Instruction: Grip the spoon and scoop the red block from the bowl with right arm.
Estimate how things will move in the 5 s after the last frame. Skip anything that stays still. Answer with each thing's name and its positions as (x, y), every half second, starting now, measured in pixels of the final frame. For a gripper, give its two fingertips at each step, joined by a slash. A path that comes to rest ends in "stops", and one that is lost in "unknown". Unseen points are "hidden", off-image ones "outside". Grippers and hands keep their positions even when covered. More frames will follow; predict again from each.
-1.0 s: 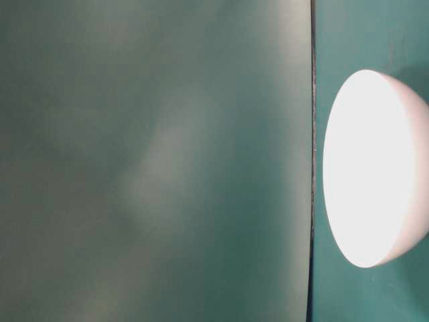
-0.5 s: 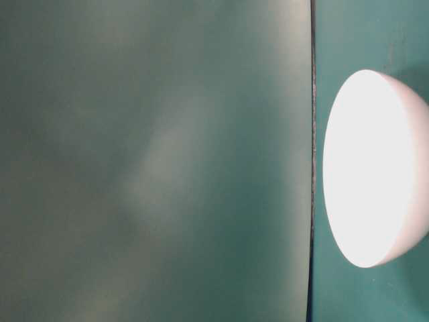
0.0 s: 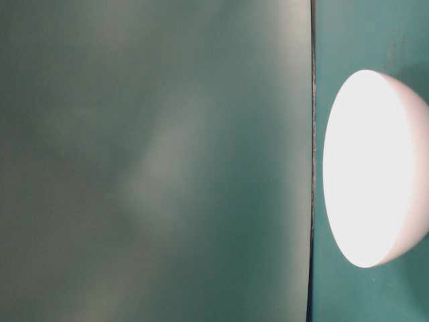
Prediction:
pink-red plastic spoon: hidden hidden hidden hidden hidden hidden hidden hidden (363, 113) (374, 143) (365, 142)
small red block: hidden hidden hidden hidden hidden hidden hidden hidden hidden (392, 212) (378, 201)
black robot gripper: outside outside outside outside outside outside outside outside (320, 68)/(318, 65) (341, 101)/(339, 97) (337, 93)/(337, 89)

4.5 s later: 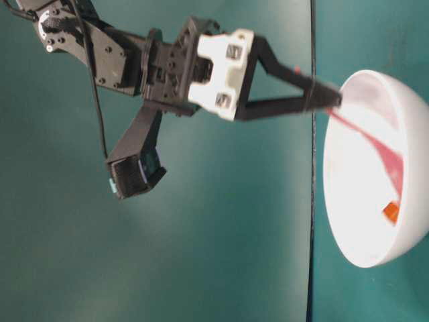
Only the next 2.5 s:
pink-red plastic spoon: (374, 143) (365, 142) (355, 141) (240, 121) (170, 119) (172, 121)
small red block: (392, 212) (378, 201) (365, 189) (236, 154) (167, 154) (169, 156)
black robot gripper: (341, 101)/(339, 97) (337, 93)/(337, 89) (333, 86)/(336, 80) (232, 55)/(238, 50) (159, 51)/(166, 45) (160, 54)/(168, 48)

